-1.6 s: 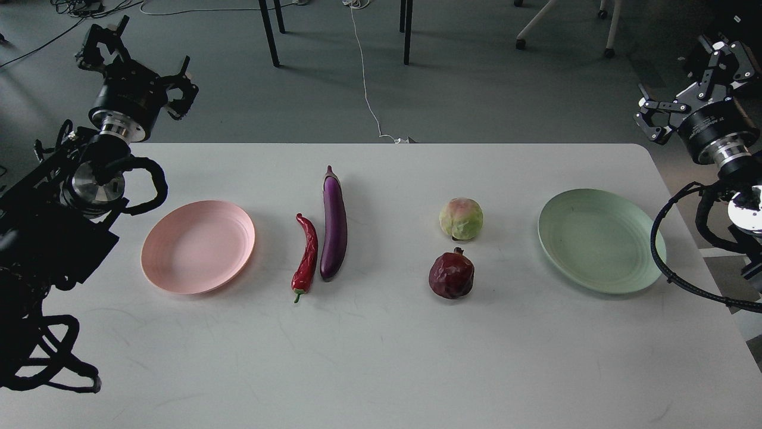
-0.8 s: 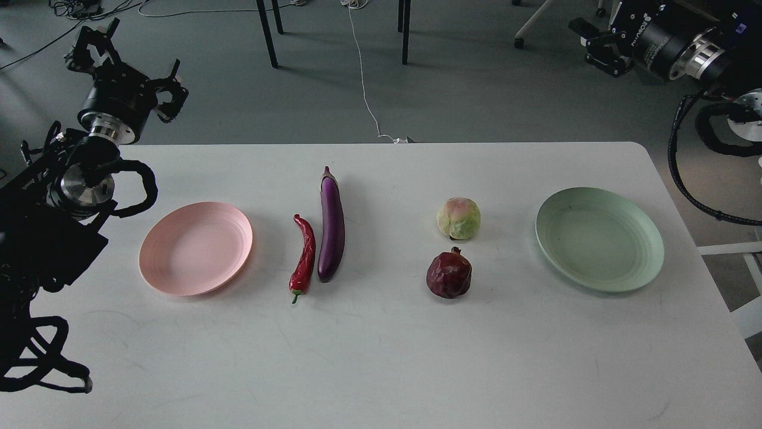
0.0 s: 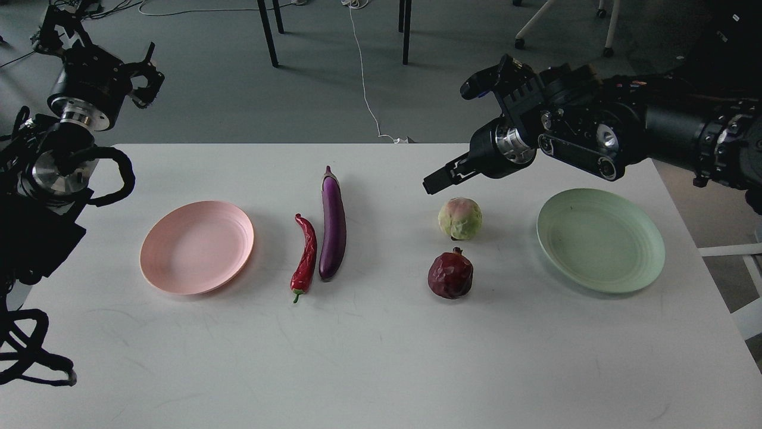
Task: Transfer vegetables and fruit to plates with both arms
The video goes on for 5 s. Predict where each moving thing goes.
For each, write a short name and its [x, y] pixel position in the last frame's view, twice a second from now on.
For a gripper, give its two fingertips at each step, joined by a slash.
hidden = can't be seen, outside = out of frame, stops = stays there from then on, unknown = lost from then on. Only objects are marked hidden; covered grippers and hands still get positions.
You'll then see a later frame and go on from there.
green-pink peach: [461, 219] [461, 219] [461, 219] [460, 209] [502, 195] [593, 204] [619, 223] [617, 223] hidden hidden [617, 223]
dark red pomegranate: [450, 274] [450, 274] [450, 274] [450, 274] [450, 274] [450, 274] [450, 274] [450, 274] [451, 273] [456, 256] [524, 226]
robot's left gripper: [83, 4]/[145, 42] [91, 16]/[151, 53] [95, 22]/[154, 58] [92, 31]/[151, 66] [88, 30]/[147, 66] [85, 29]/[145, 65] [91, 30]/[149, 66] [76, 28]/[136, 65] [65, 28]/[126, 65] [62, 34]/[123, 70] [62, 34]/[123, 70]
robot's right gripper: [429, 186]/[467, 169] [447, 228]/[480, 208] [450, 218]/[484, 198] [460, 222]/[483, 210] [476, 177]/[497, 167] [601, 214]/[635, 205] [597, 211]/[639, 198] [468, 238]/[500, 215] [442, 279]/[467, 249] [430, 284]/[445, 265] [535, 217]/[555, 201]

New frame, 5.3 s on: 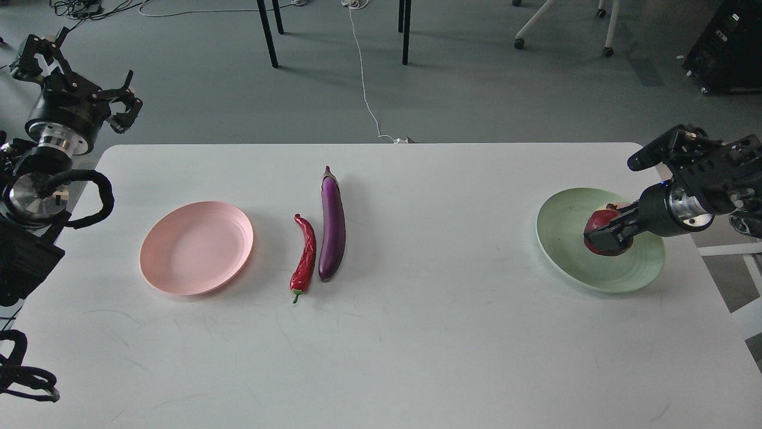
dark red pomegranate: [608, 231] [624, 252] [632, 264] [628, 262] stops
purple eggplant: [333, 225] [333, 225] [333, 225] [333, 225] [333, 225] [333, 225] [340, 228] [348, 231] [356, 213] [241, 213] [179, 208]
robot's left gripper: [62, 33]/[124, 70] [70, 34]/[130, 72] outside/[180, 43] [288, 35]/[284, 81] [354, 194]/[319, 187] [355, 228]/[321, 212] [354, 227]/[339, 220] [355, 232]/[348, 228] [365, 215]/[363, 214] [228, 199]/[223, 197] [197, 231]/[166, 222]
robot's right gripper: [590, 238]/[620, 217] [575, 228]/[612, 206] [572, 94]/[606, 110] [658, 20]/[635, 71] [727, 86]/[663, 121] [731, 106]/[666, 138] [728, 108]/[663, 139] [728, 109]/[664, 141] [730, 111]/[666, 142] [727, 108]/[663, 139] [717, 106]/[655, 138]

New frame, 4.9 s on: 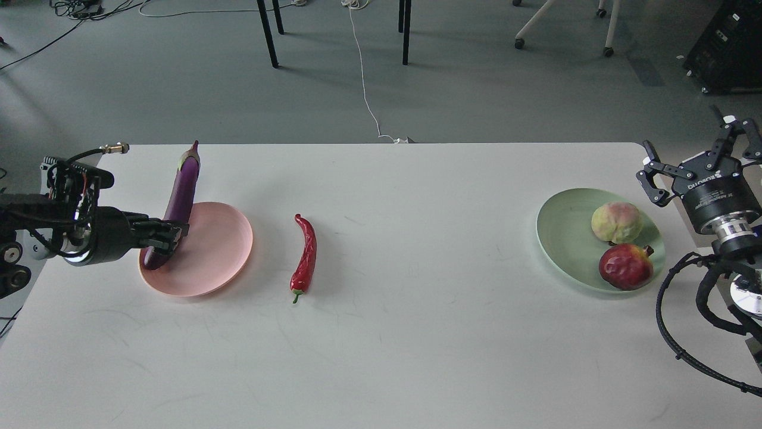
purple eggplant: [176, 209] [189, 208] [211, 208] [207, 208] [213, 210] [219, 212] stops
red chili pepper: [306, 257] [306, 257] [306, 257] [306, 257] [297, 251] [242, 237] [175, 231] [181, 246] [192, 245] stops
robot's left gripper: [192, 232]/[171, 225] [224, 212]/[191, 204] [319, 234]/[290, 216] [316, 251]/[287, 234] [312, 262]/[303, 255] [260, 240]/[255, 236] [166, 233]/[156, 228] [192, 241]/[156, 227] [219, 115]/[188, 139] [218, 43]/[243, 94] [177, 57]/[225, 96]
robot's right gripper: [715, 107]/[652, 138] [714, 107]/[651, 139] [716, 106]/[653, 137] [716, 108]/[653, 139] [718, 109]/[656, 140] [723, 111]/[660, 142] [720, 110]/[658, 141] [721, 107]/[659, 139] [749, 84]/[684, 116] [728, 81]/[663, 112] [682, 66]/[621, 98]

